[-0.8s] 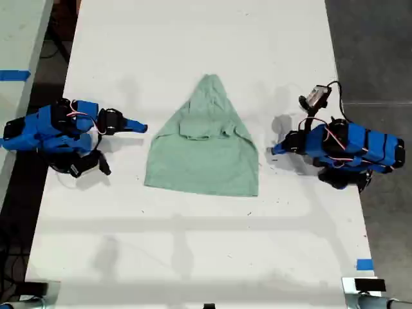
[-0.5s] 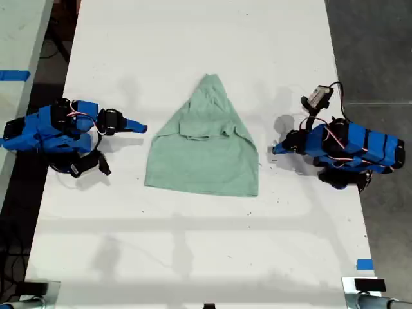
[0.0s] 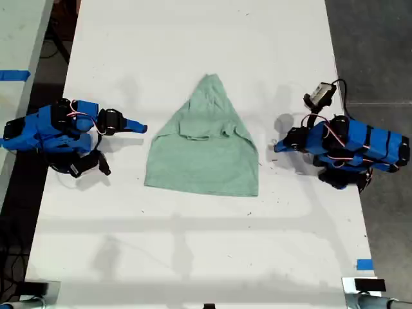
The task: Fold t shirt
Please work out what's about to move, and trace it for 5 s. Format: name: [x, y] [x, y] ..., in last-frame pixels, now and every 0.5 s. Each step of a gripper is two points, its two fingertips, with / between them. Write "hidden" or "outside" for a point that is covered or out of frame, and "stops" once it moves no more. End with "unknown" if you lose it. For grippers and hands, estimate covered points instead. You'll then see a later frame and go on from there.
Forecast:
robot's right gripper: [278, 148]/[279, 148] [262, 160]/[273, 161] [259, 163]/[260, 163] [222, 157]/[223, 156] [211, 159]/[223, 157] [257, 146]/[259, 146] [268, 155]/[269, 155] stops

